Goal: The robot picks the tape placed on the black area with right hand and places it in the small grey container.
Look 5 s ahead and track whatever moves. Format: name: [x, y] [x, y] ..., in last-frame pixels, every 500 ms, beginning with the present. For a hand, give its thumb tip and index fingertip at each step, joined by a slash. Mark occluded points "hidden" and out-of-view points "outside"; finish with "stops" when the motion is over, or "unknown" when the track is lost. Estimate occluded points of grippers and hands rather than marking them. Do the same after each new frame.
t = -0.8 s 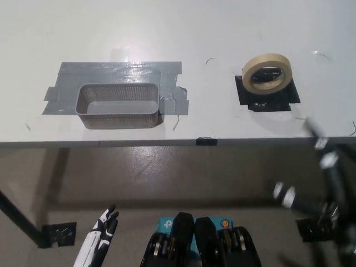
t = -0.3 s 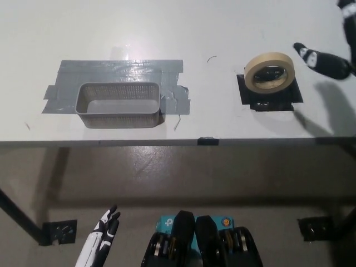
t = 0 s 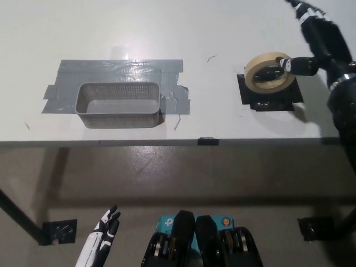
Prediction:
left robot hand: [118, 220]/[116, 205] [118, 217]/[116, 204] [118, 214]/[117, 200] [118, 209]/[117, 194] [118, 204]/[117, 190] [119, 201]/[118, 187] [120, 200]/[119, 186] [121, 201]/[120, 186] [120, 207]/[120, 187] [120, 212]/[120, 188] [120, 211]/[120, 188]
right robot hand: [276, 59]/[285, 0] [268, 70]/[268, 9] [269, 56]/[263, 19] [264, 59]/[252, 41] [263, 64]/[252, 47] [261, 67]/[259, 48] [265, 65]/[265, 45] [254, 61]/[264, 31] outside outside [266, 78]/[268, 31]

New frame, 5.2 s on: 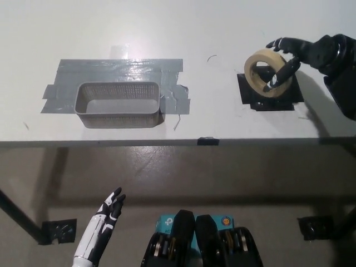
beige masking tape roll: [268, 73] [268, 73] [268, 76] [240, 43] [97, 55] [114, 71] [127, 97] [135, 91] [127, 93] stops
left robot hand: [120, 211]/[121, 187] [122, 202]/[121, 187] [127, 211]/[122, 181] [128, 214]/[122, 182] [130, 202]/[123, 183] [142, 202]/[133, 180] [146, 201]/[136, 177] [150, 195]/[139, 171] [148, 194]/[140, 170] [137, 191]/[137, 174] [132, 189]/[133, 172]
right robot hand: [264, 90]/[266, 47] [265, 71]/[266, 36] [256, 71]/[267, 53] [236, 43]/[230, 3] [94, 62]/[68, 21] [108, 78]/[91, 56] [126, 93]/[109, 52] [140, 91]/[121, 37] outside [271, 36]/[286, 0] [278, 167]/[296, 86]

